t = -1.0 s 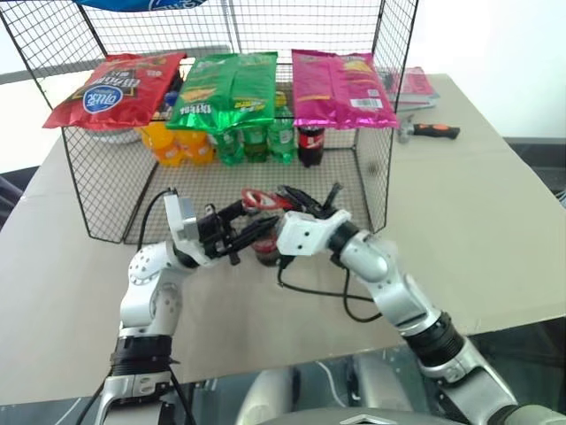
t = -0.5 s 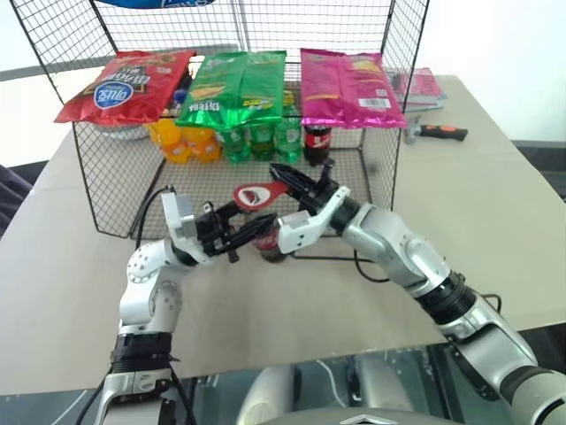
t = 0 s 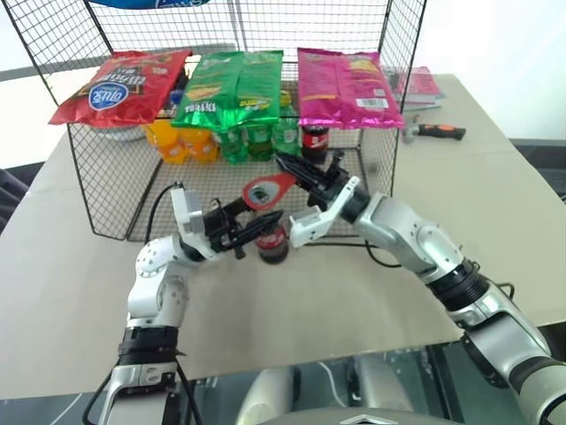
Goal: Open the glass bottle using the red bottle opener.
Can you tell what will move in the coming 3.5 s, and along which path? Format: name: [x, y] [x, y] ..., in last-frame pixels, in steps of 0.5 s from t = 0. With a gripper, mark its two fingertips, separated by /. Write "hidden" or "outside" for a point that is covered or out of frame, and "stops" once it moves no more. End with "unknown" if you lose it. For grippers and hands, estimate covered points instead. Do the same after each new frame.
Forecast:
red bottle opener: [269, 189] [294, 166] [307, 160] [316, 178] [337, 211] [353, 231] [351, 245] [350, 254]
metal bottle cap: [259, 193] [181, 346] [181, 338] stops
left gripper: [264, 192]/[283, 212] [267, 189]/[281, 208] [263, 189]/[284, 222] [255, 201]/[276, 238] [232, 214]/[253, 248] [202, 224]/[227, 253] [184, 240]/[212, 265] [168, 255]/[198, 276]
right gripper: [275, 160]/[276, 153] [299, 155]/[304, 147] [310, 150]/[319, 147] [313, 176]/[321, 170] [321, 234]/[335, 215] [329, 263]/[351, 226] [336, 247]/[358, 207] [341, 253]/[366, 211]

